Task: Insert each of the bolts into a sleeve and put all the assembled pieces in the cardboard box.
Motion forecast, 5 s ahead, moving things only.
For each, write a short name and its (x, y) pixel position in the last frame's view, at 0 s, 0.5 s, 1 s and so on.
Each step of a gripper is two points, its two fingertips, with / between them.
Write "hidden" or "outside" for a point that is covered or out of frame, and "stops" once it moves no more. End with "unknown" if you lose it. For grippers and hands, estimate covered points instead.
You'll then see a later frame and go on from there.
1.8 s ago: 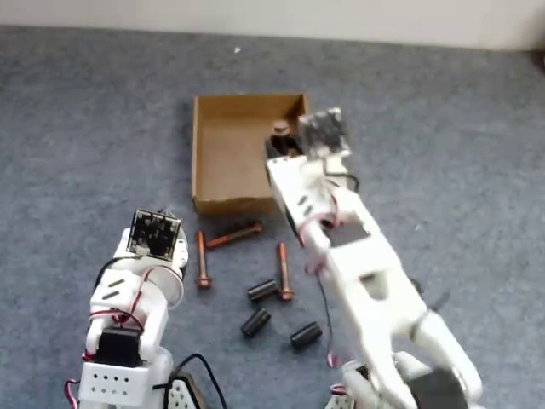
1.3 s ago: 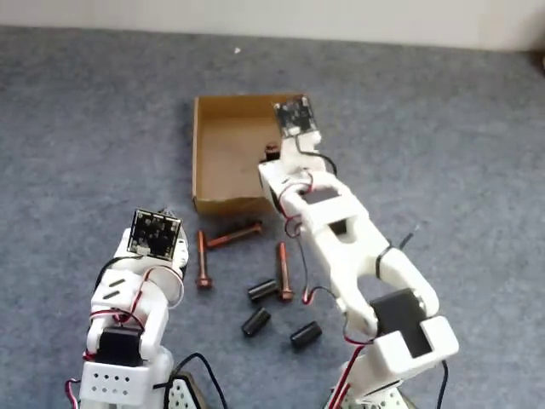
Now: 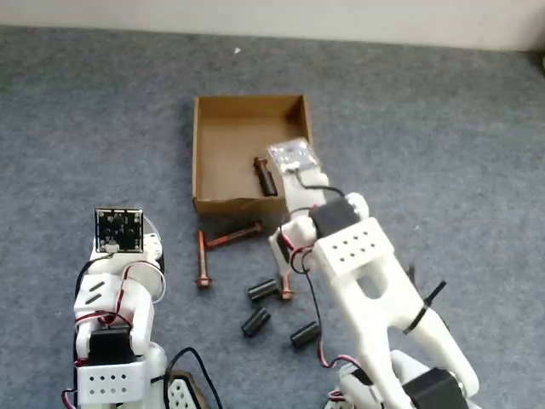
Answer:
copper bolt: (284, 272) hidden hidden hidden hidden hidden hidden hidden hidden (281, 261) (281, 261)
left gripper: (144, 218)/(136, 217) (144, 218)/(136, 217) (135, 217)/(128, 217) (135, 216)/(127, 216) (135, 216)/(127, 216) (125, 218)/(118, 218) (124, 218)/(116, 218) (123, 218)/(115, 218) (123, 217)/(115, 217) (131, 213)/(123, 213) (169, 210)/(160, 209)
right gripper: (279, 234)/(302, 227) (263, 278)/(290, 274) (251, 279)/(276, 276) (255, 291)/(277, 285) (256, 291)/(277, 285) (248, 277)/(272, 273) (253, 286)/(274, 281) (260, 286)/(277, 281) (279, 254)/(297, 251) (334, 237)/(351, 238) (349, 239)/(366, 239)

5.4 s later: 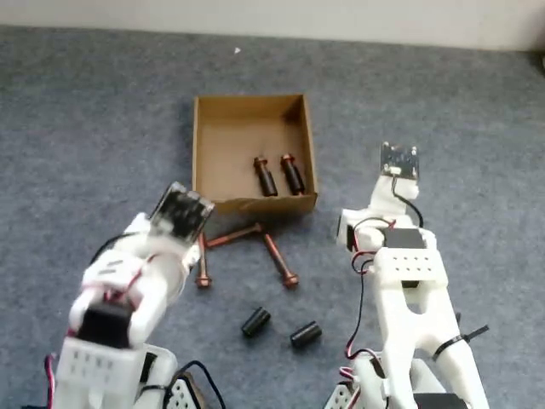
copper bolt: (235, 235) (235, 235) (237, 238) (240, 243) (243, 251) (246, 247) (248, 242) (246, 228) (245, 215) (243, 206) (243, 202)
black sleeve: hidden hidden hidden hidden hidden hidden hidden hidden hidden (301, 229) (277, 240)
left gripper: (192, 220)/(184, 216) (220, 241)/(210, 226) (235, 242)/(225, 218) (246, 245)/(237, 218) (250, 248)/(240, 227) (254, 245)/(246, 232) (258, 240)/(250, 233) (256, 225)/(246, 220) (254, 210)/(241, 206) (251, 199)/(237, 196) (248, 193)/(232, 193)
right gripper: (359, 239)/(376, 239) (367, 238)/(384, 239) (367, 238)/(384, 239) (367, 238)/(384, 239) (367, 238)/(384, 239) (367, 238)/(384, 239) (362, 237)/(380, 238) (339, 232)/(357, 231) (315, 227)/(335, 224) (291, 229)/(311, 223) (266, 240)/(286, 231)

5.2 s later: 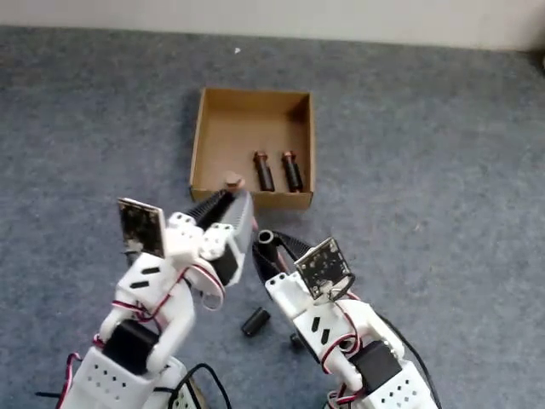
copper bolt: (243, 200) (254, 199) (256, 206) (262, 219) (270, 229) (278, 240) (289, 240) (298, 236) (301, 233) (279, 184) (268, 166)
black sleeve: (267, 245) (268, 244) (271, 243) (274, 242) (276, 242) (279, 241) (288, 239) (297, 235) (300, 233) (279, 184) (268, 167)
left gripper: (246, 191)/(230, 192) (256, 185)/(242, 189) (259, 191)/(244, 195) (264, 205)/(246, 208) (271, 218)/(248, 216) (278, 231)/(250, 224) (245, 221)/(223, 217) (199, 210)/(187, 211) (171, 219)/(163, 221) stops
right gripper: (256, 245)/(276, 234) (257, 244)/(277, 233) (260, 244)/(279, 231) (262, 243)/(281, 230) (265, 243)/(284, 229) (269, 242)/(287, 228) (277, 238)/(296, 224) (285, 233)/(305, 220) (287, 231)/(308, 217) (267, 184)/(287, 174) (259, 167)/(277, 159)

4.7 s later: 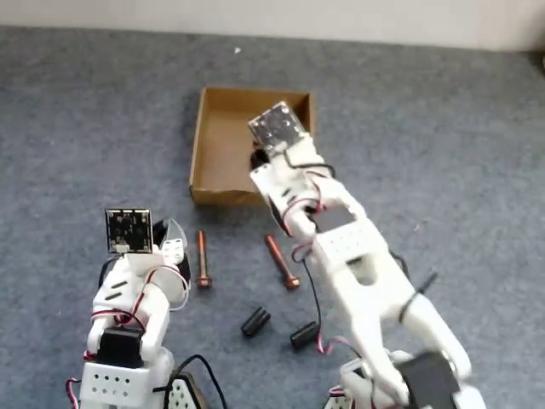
copper bolt: (266, 159) (269, 170) hidden hidden hidden hidden (282, 168) stops
black sleeve: (266, 160) (270, 172) hidden hidden hidden hidden (282, 175) stops
left gripper: (171, 219)/(163, 221) (171, 219)/(163, 221) (153, 215)/(146, 218) (135, 212)/(128, 214) (117, 208)/(110, 211) (110, 207)/(103, 211) (104, 207)/(97, 210) (104, 207)/(97, 210) (104, 207)/(97, 210) (114, 216)/(106, 217) (143, 225)/(133, 225)
right gripper: (255, 159)/(274, 151) (261, 172)/(279, 164) (265, 197)/(286, 190) (270, 223)/(292, 215) (274, 248)/(298, 240) (259, 288)/(281, 282) (247, 318)/(268, 312) (249, 304)/(269, 299) (251, 290)/(269, 285) (306, 264)/(324, 260) (343, 252)/(361, 252)

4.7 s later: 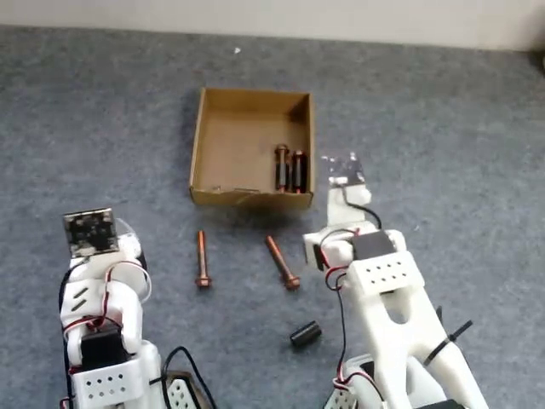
copper bolt: (282, 262) (282, 262) (282, 262) (282, 262) (282, 262) (283, 262) hidden hidden hidden (222, 208) (223, 190)
black sleeve: hidden hidden hidden hidden hidden hidden hidden hidden (349, 221) (310, 226) (280, 239)
left gripper: (118, 219)/(110, 220) (159, 229)/(149, 228) (201, 238)/(188, 236) (243, 248)/(227, 244) (277, 256)/(255, 252) (288, 262)/(274, 262) (270, 251)/(260, 251) (248, 238)/(238, 235) (233, 227)/(222, 222) (230, 198)/(215, 196) (231, 178)/(214, 180)
right gripper: (328, 253)/(346, 251) (354, 251)/(371, 252) (380, 250)/(396, 254) (405, 248)/(422, 256) (405, 248)/(422, 256) (405, 248)/(422, 256) (406, 245)/(422, 252) (394, 238)/(411, 243) (337, 221)/(359, 219) (298, 227)/(321, 223) (269, 241)/(291, 232)

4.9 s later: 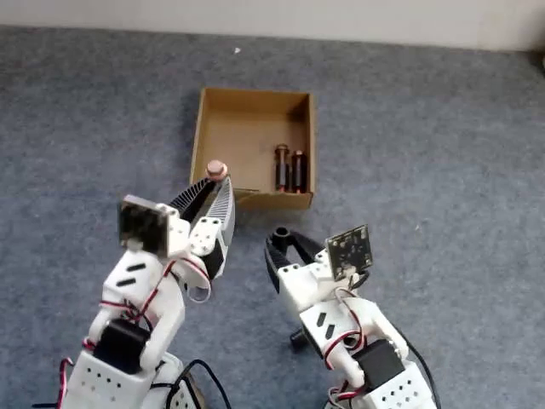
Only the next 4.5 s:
copper bolt: (220, 189) (239, 195) (258, 201) (267, 213) (275, 227) (281, 234) (286, 232) (282, 193) (271, 162) hidden
black sleeve: (281, 239) (278, 237) (276, 234) (276, 233) (277, 233) (280, 232) (285, 231) (281, 193) (271, 162) hidden
left gripper: (227, 176)/(211, 178) (244, 183)/(226, 187) (261, 190)/(241, 195) (267, 210)/(243, 208) (270, 233)/(241, 221) (251, 245)/(219, 232) (198, 239)/(166, 238) (166, 235)/(134, 242) (159, 235)/(126, 244) (157, 235)/(124, 245)
right gripper: (270, 241)/(291, 233) (267, 242)/(288, 226) (265, 243)/(284, 220) (267, 245)/(285, 218) (270, 247)/(287, 217) (272, 245)/(290, 218) (275, 237)/(296, 218) (268, 194)/(291, 184) (260, 163)/(280, 155) (274, 167)/(294, 161)

